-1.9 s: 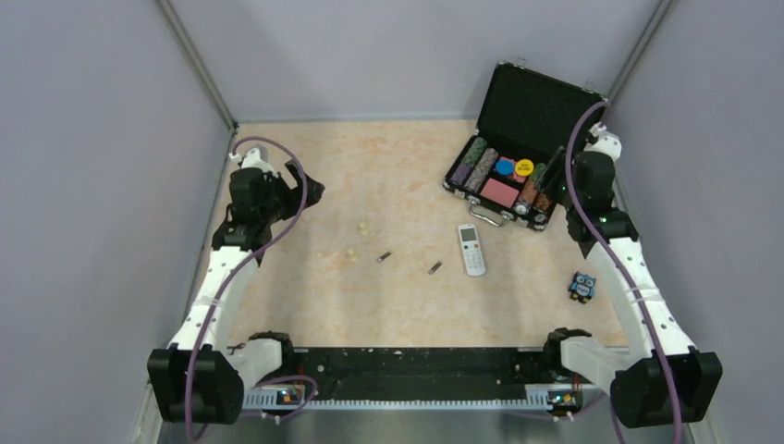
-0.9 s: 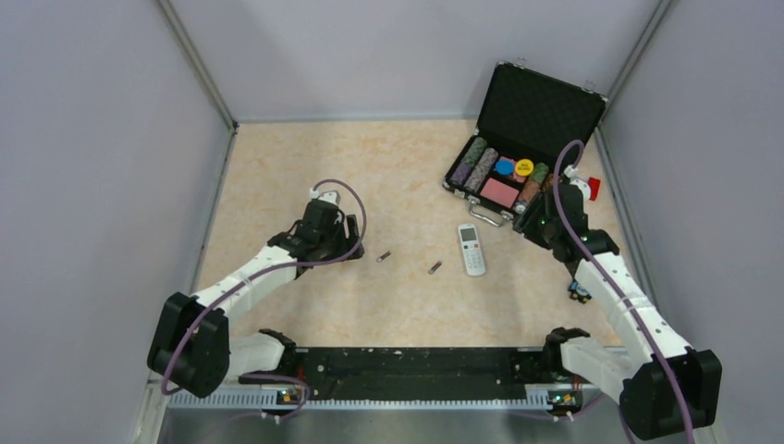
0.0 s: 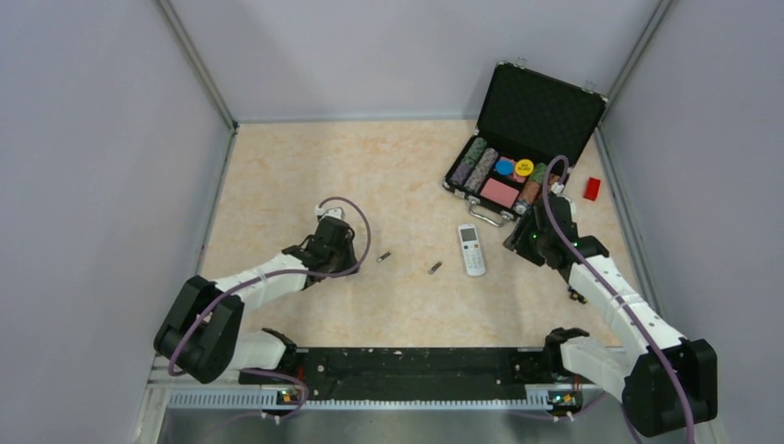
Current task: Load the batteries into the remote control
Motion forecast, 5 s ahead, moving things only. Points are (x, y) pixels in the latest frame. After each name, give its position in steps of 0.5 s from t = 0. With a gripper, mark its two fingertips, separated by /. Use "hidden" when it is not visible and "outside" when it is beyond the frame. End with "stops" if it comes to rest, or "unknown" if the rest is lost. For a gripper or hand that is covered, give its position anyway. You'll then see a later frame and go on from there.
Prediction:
white remote control: (472, 249) (472, 249) (472, 249) (472, 249) (459, 244) (412, 210) (381, 182) (376, 182) (372, 183) (359, 188) (355, 192)
white battery cover: hidden hidden hidden hidden hidden hidden hidden hidden (382, 204) (371, 207) (368, 211)
robot's left gripper: (351, 267)/(357, 266) (351, 247)/(352, 247) (335, 234)/(337, 233) (342, 242)/(348, 240) (339, 236)/(360, 228) (348, 194)/(371, 188) (365, 172)/(381, 176) (384, 165)/(388, 167) (372, 163)/(381, 159) (351, 181)/(363, 170) (351, 186)/(363, 174)
robot's right gripper: (506, 243)/(519, 250) (506, 247)/(518, 254) (481, 268)/(506, 274) (460, 265)/(487, 265) (461, 258)/(477, 257) (396, 214)/(407, 213) (381, 201)/(382, 199) (380, 211)/(378, 209) (374, 201)/(380, 196) (367, 201)/(387, 185) (358, 211)/(368, 203)

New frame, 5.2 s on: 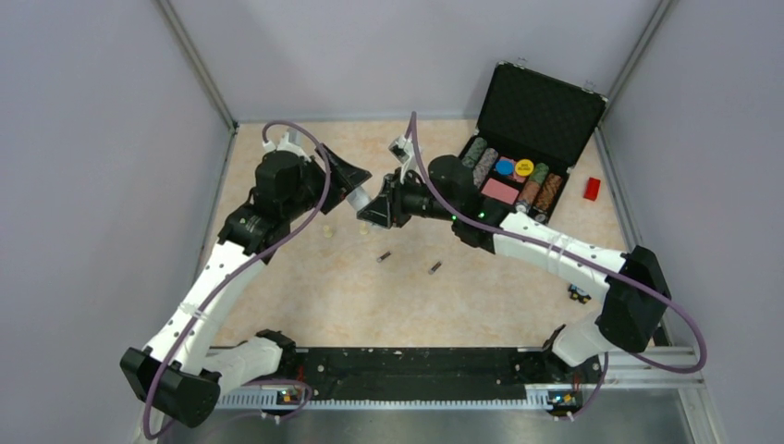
white remote control: (355, 194) (359, 190) (365, 186) (363, 183) (352, 175) (351, 175) (352, 173) (351, 172) (349, 170) (350, 174) (354, 182)
white battery cover: (368, 212) (374, 211) (380, 209) (379, 206) (369, 194) (366, 192) (366, 190) (365, 189) (363, 188) (364, 190) (366, 198)
robot's left gripper: (351, 190)/(368, 174) (353, 165)/(364, 160) (367, 168)/(370, 170) (367, 167)/(369, 168) (351, 162)/(356, 163) (350, 161)/(355, 161) (354, 160)/(359, 160) (354, 159)/(359, 159) (353, 159)/(358, 159) (352, 159)/(357, 158) (358, 171)/(363, 170)
robot's right gripper: (358, 213)/(362, 210) (364, 196)/(366, 195) (366, 203)/(366, 202) (366, 201)/(366, 198) (386, 176)/(397, 180) (381, 182)/(388, 189) (373, 187)/(377, 192) (371, 187)/(375, 193) (371, 188)/(373, 192) (370, 187)/(372, 191) (373, 196)/(376, 201)

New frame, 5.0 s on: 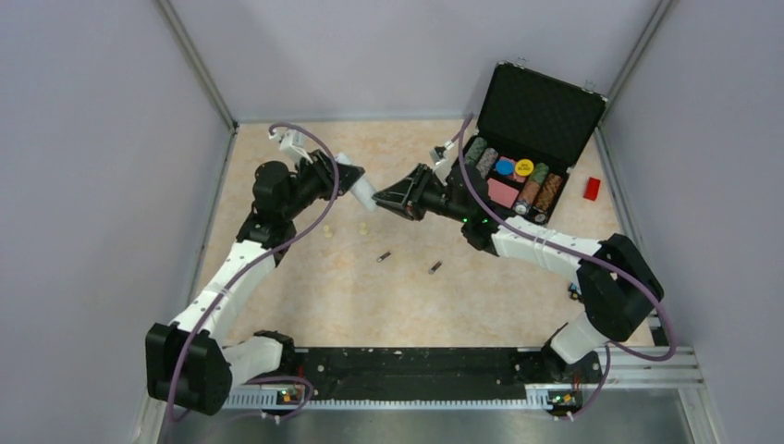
white remote control: (354, 182) (358, 190) (361, 213) (360, 228) (361, 231) (366, 229) (368, 229) (347, 225) (334, 225) stops
white battery cover: (366, 197) (368, 206) (376, 211) (435, 305) (453, 330) stops
robot's left gripper: (358, 171)/(363, 170) (359, 178)/(364, 177) (363, 201)/(369, 199) (362, 217)/(368, 215) (360, 215)/(366, 213) (366, 217)/(371, 217) (371, 216)/(376, 217) (340, 209)/(346, 207) (326, 213)/(332, 210) stops
robot's right gripper: (373, 196)/(376, 201) (375, 201)/(378, 205) (383, 202)/(387, 206) (400, 209)/(406, 212) (430, 240)/(440, 243) (427, 259)/(438, 259) (429, 257)/(443, 256) (426, 266)/(436, 253) (433, 272)/(435, 256) (432, 267)/(432, 260) (426, 259)/(427, 258)

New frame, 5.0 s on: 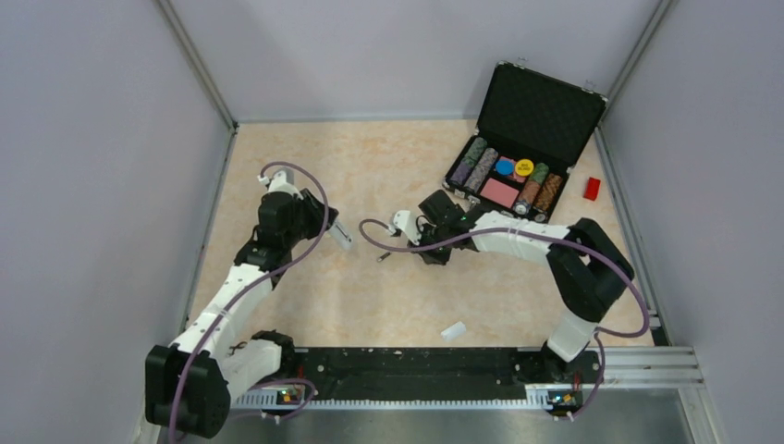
white remote control: (336, 227) (356, 216) (367, 208) (369, 212) (370, 213) (369, 213) (368, 213) (368, 214) (368, 216) (369, 218) (369, 210)
small dark battery: hidden (398, 222) (375, 215) (375, 220) (376, 222) (375, 223) (375, 223) (374, 223) (374, 225) (375, 227) (377, 217)
robot's left gripper: (329, 214)/(335, 211) (359, 201)/(364, 198) (369, 194)/(373, 190) (371, 199)/(375, 196) (371, 201)/(375, 198) (371, 202)/(374, 198) (370, 202)/(374, 199) (370, 203)/(373, 199) (369, 204)/(373, 201) (369, 205)/(373, 202) (370, 196)/(373, 193)
robot's right gripper: (427, 260)/(427, 259) (390, 213)/(390, 212) (374, 209)/(375, 208) (371, 212)/(372, 211) (373, 213)/(373, 212) (373, 218)/(374, 217) (374, 219)/(376, 217) (375, 219)/(378, 217) (378, 218)/(382, 215) (379, 222)/(387, 216) (380, 202)/(410, 204)

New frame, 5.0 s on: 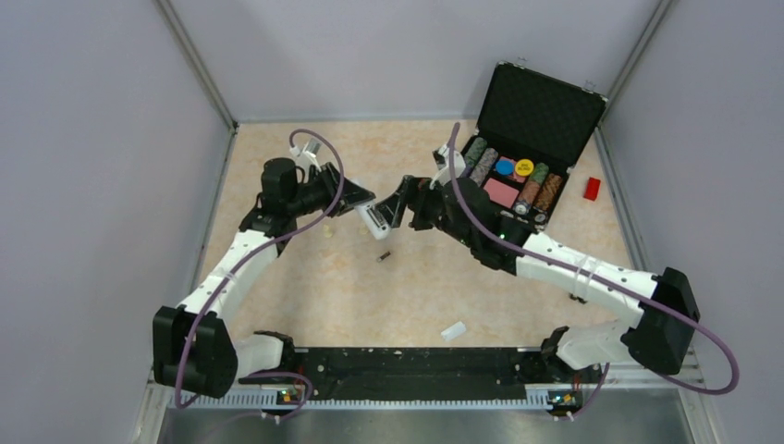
white remote control: (369, 211) (369, 203) (369, 198) (370, 201) (370, 202) (372, 202) (370, 200) (356, 202) (331, 212) (321, 213) (313, 211)
small dark battery: (376, 218) (377, 211) (377, 206) (377, 210) (377, 211) (380, 210) (378, 207) (364, 208) (339, 218) (330, 220) (321, 217)
robot's left gripper: (370, 198)/(373, 194) (369, 187)/(372, 184) (368, 185)/(371, 181) (370, 187)/(373, 184) (370, 187)/(373, 185) (371, 189)/(374, 185) (371, 187)/(373, 182) (360, 184)/(363, 179) (326, 201)/(331, 196) (314, 204)/(320, 199) (302, 201)/(308, 196)
robot's right gripper: (378, 204)/(408, 203) (376, 191)/(393, 215) (371, 191)/(382, 218) (371, 193)/(378, 220) (372, 199)/(377, 219) (372, 199)/(376, 219) (375, 197)/(379, 220) (380, 198)/(387, 221) (391, 206)/(408, 216) (373, 243)/(384, 249) (379, 256)/(389, 262)

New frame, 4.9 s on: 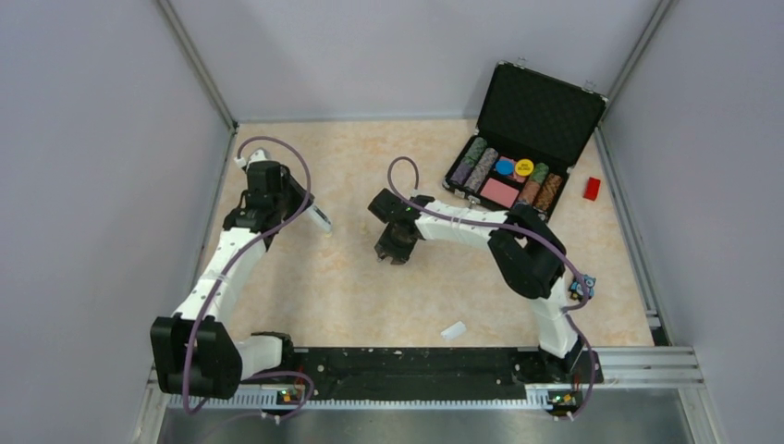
white remote control: (314, 211) (310, 211) (310, 211) (317, 210) (346, 210) (389, 216) (414, 221) (419, 225) stops
small dark battery: (322, 217) (318, 217) (318, 217) (325, 216) (355, 217) (395, 224) (418, 229) hidden hidden hidden hidden
small dark battery: (383, 256) hidden hidden (387, 257) (413, 233) (413, 219) (418, 231) hidden hidden hidden hidden
robot's left gripper: (304, 201)/(310, 197) (300, 201)/(306, 196) (300, 200)/(306, 195) (306, 199)/(312, 194) (345, 196)/(350, 193) (396, 206)/(400, 204) (423, 211)/(425, 209) (427, 214)/(429, 212) (426, 219)/(428, 217) stops
robot's right gripper: (381, 256)/(391, 262) (378, 259)/(384, 262) (382, 262)/(387, 265) (386, 263)/(387, 264) (415, 231)/(416, 231) (415, 229)/(416, 229) (419, 247)/(420, 247) (423, 245)/(425, 245) stops

